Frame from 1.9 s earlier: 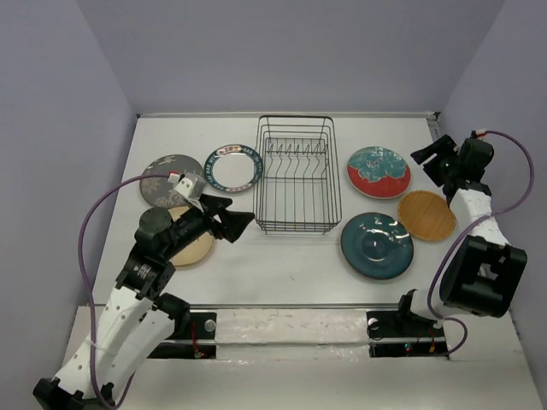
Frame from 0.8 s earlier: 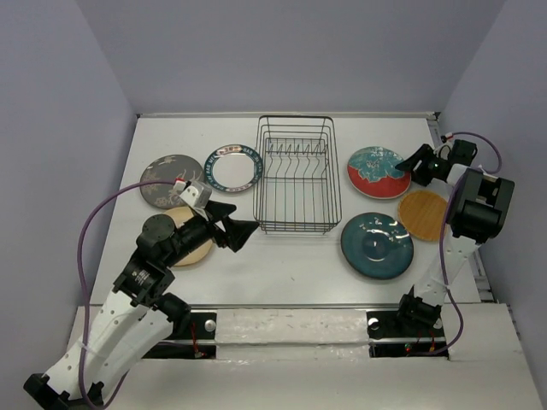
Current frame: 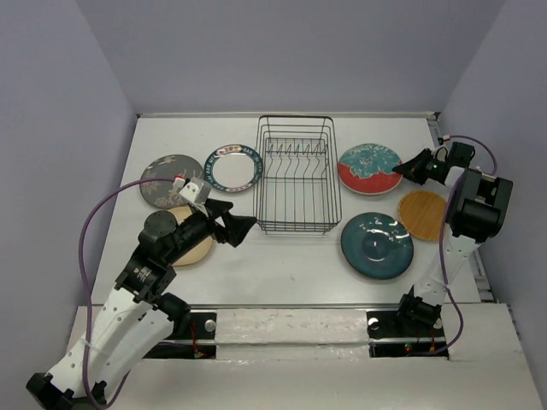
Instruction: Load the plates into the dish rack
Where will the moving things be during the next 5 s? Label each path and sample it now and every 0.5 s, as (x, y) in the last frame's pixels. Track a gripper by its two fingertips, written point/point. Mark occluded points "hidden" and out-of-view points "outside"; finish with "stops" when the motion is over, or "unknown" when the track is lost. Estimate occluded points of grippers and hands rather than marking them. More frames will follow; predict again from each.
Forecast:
red and teal floral plate: (370, 169) (401, 119) (351, 124) (329, 127) (328, 128) (324, 138) (322, 145) stops
orange woven plate: (426, 215) (426, 215) (426, 215) (426, 215) (426, 215) (426, 215) (426, 215) (426, 215) (426, 215) (422, 208) (428, 182)
robot's left gripper: (234, 204)/(256, 217) (229, 201)/(252, 212) (218, 199)/(244, 206) (217, 200)/(243, 206) (216, 200)/(242, 206) (215, 199)/(241, 205) (214, 199)/(240, 205) (215, 201)/(241, 210) (218, 204)/(243, 215) stops
robot's right gripper: (395, 169)/(395, 169) (424, 124)/(424, 124) (367, 111)/(367, 111) (347, 119)/(347, 119) (351, 114)/(352, 114) (332, 132)/(332, 132) (316, 127)/(338, 127) (417, 179)/(425, 187) (441, 234)/(447, 254) (429, 223)/(430, 228) (444, 213)/(444, 213)

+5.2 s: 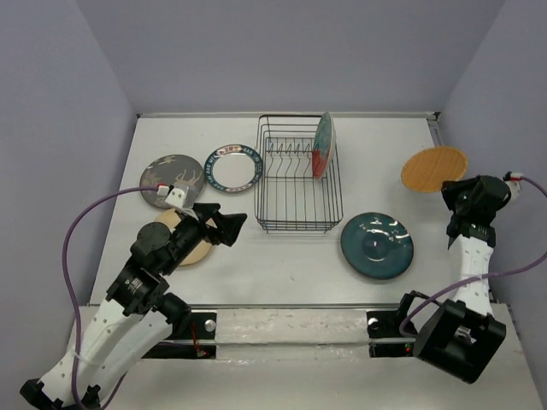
orange woven plate: (434, 169) (367, 110) (311, 119) (311, 131) (313, 147) stops
dark teal plate: (377, 245) (377, 245) (377, 245) (377, 245) (377, 245) (377, 245) (377, 245) (378, 239) (379, 230) (379, 223) (381, 222)
robot's left gripper: (220, 204)/(245, 213) (210, 200)/(237, 205) (186, 199)/(216, 194) (194, 199)/(222, 196) (202, 198)/(230, 199) (207, 199)/(234, 203) (207, 200)/(235, 205) stops
robot's right gripper: (446, 182)/(446, 182) (379, 100)/(380, 100) (331, 120)/(332, 120) (324, 139)/(325, 139) (304, 145)/(325, 146) (374, 187)/(395, 198) (383, 245)/(399, 262) (379, 237)/(379, 237) (386, 181)/(386, 181) (399, 188)/(411, 205) (403, 231)/(413, 251)

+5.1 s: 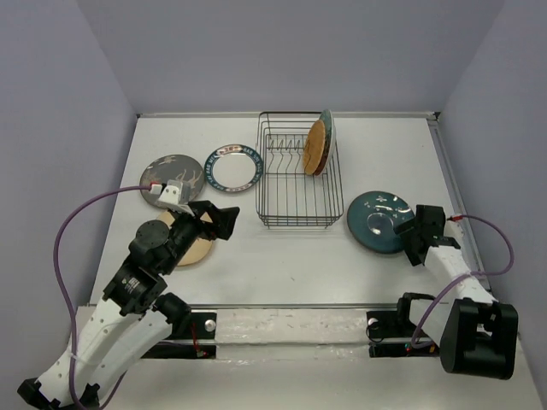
dark teal plate: (381, 222) (376, 214) (394, 210) (353, 158) (308, 110) (312, 121) (305, 137) (303, 143) stops
robot's left gripper: (211, 201)/(238, 207) (213, 202)/(240, 207) (214, 202)/(241, 207) (213, 201)/(240, 206) (211, 200)/(238, 204) (211, 200)/(238, 204) (209, 199)/(237, 203) (187, 195)/(216, 192) (167, 199)/(193, 188) (160, 204)/(186, 192) (164, 199)/(191, 189)
robot's right gripper: (399, 233)/(409, 252) (389, 236)/(390, 239) (406, 232)/(406, 233) (435, 156)/(435, 156) (331, 97)/(331, 97) (331, 110)/(331, 110) (311, 130)/(311, 130) (291, 129)/(313, 128) (215, 201)/(225, 197) (203, 226)/(216, 223) (204, 229)/(206, 229)

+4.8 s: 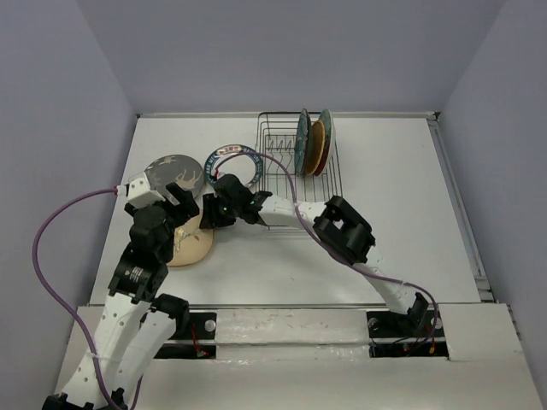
beige bird plate: (183, 236) (185, 244) (218, 197) (267, 136) (286, 121) (291, 118) (290, 137) (293, 144) stops
robot's left gripper: (163, 202)/(189, 191) (166, 198)/(192, 189) (157, 197)/(184, 189) (172, 198)/(198, 195) (176, 199)/(202, 197) (177, 199)/(203, 197) (178, 198)/(204, 197) (186, 198)/(214, 194) (179, 202)/(199, 189) (169, 216)/(176, 195) (162, 210)/(164, 194)
robot's right gripper: (201, 228)/(209, 227) (209, 232)/(211, 232) (235, 182)/(236, 182) (295, 105)/(296, 105) (295, 105)/(296, 104) (298, 98)/(298, 98) (295, 118)/(296, 118) (283, 135)/(304, 132) (276, 133)/(305, 129) (280, 182)/(302, 174) (282, 189)/(302, 180)

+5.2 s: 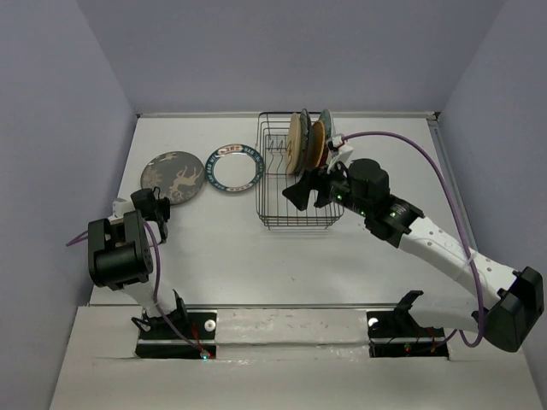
gray deer plate: (173, 178) (167, 171) (185, 173) (229, 185) (244, 188) (253, 174) (283, 114) hidden (280, 132) (286, 143) (288, 143)
robot's left gripper: (165, 201)/(165, 198) (155, 201)/(155, 201) (164, 192)/(164, 192) (199, 192)/(199, 192) (210, 195)/(210, 195) (211, 192)/(226, 187) (202, 187)/(226, 186) (202, 192)/(228, 191) (201, 191)/(227, 191) (202, 193)/(227, 191) (201, 197)/(223, 187)
robot's right gripper: (282, 191)/(302, 182) (275, 192)/(294, 183) (250, 180)/(267, 172) (245, 175)/(266, 169) (260, 178)/(263, 177) (268, 164)/(268, 164) (305, 93)/(305, 93) (284, 103)/(284, 103) (288, 115)/(288, 115) (282, 136)/(297, 135) (272, 125)/(302, 123)

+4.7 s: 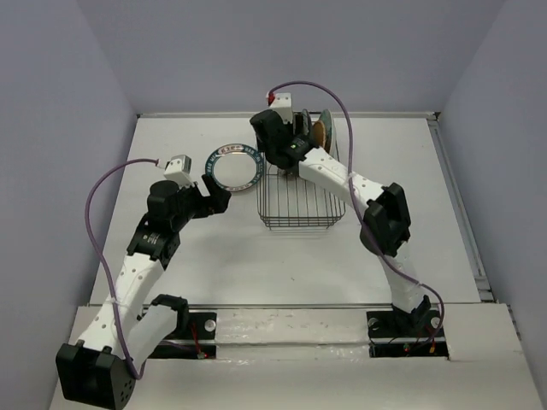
white plate with green lettered rim: (235, 167) (235, 167) (235, 167) (234, 163) (217, 167) (216, 164) (232, 183) (245, 172) (265, 128) (275, 124) (277, 140)
robot's left gripper: (203, 196)/(229, 192) (198, 188)/(218, 175) (200, 187)/(214, 172) (209, 173)/(210, 171) (192, 174)/(192, 174) (185, 176)/(185, 176) (206, 189)/(206, 189) (197, 185)/(217, 182) (201, 194)/(225, 193) (204, 196)/(229, 196) (205, 197)/(230, 196)
robot's right gripper: (272, 137)/(297, 136) (269, 123)/(299, 119) (281, 175)/(303, 166) (276, 189)/(296, 181) (256, 190)/(274, 182) (239, 177)/(259, 169) (251, 178)/(269, 171) (261, 171)/(261, 171) (294, 100)/(294, 100) (292, 118)/(292, 118) (290, 130)/(290, 130)

